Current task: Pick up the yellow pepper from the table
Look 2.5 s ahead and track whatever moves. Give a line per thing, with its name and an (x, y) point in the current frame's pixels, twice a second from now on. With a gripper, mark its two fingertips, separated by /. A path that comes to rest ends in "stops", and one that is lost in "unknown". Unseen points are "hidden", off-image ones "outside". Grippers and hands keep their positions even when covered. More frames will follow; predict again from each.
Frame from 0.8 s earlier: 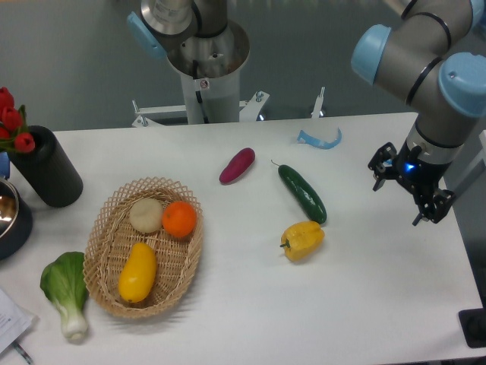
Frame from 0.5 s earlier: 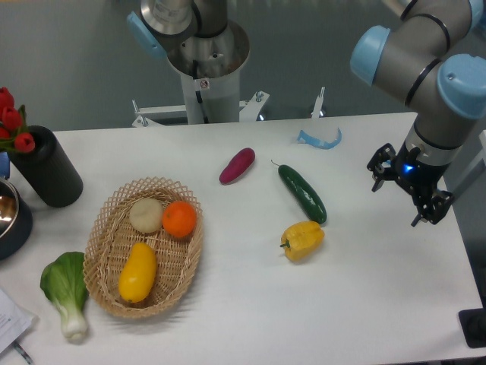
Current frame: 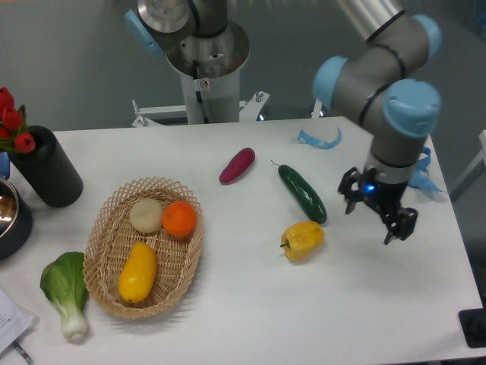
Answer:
yellow bell pepper: (303, 240) (303, 240) (303, 240) (314, 239) (325, 238) (334, 237)
black robot gripper: (347, 213)/(386, 243) (324, 214)/(358, 244) (301, 216)/(330, 244) (312, 217)/(339, 242) (323, 218)/(347, 240) (331, 218)/(353, 239)

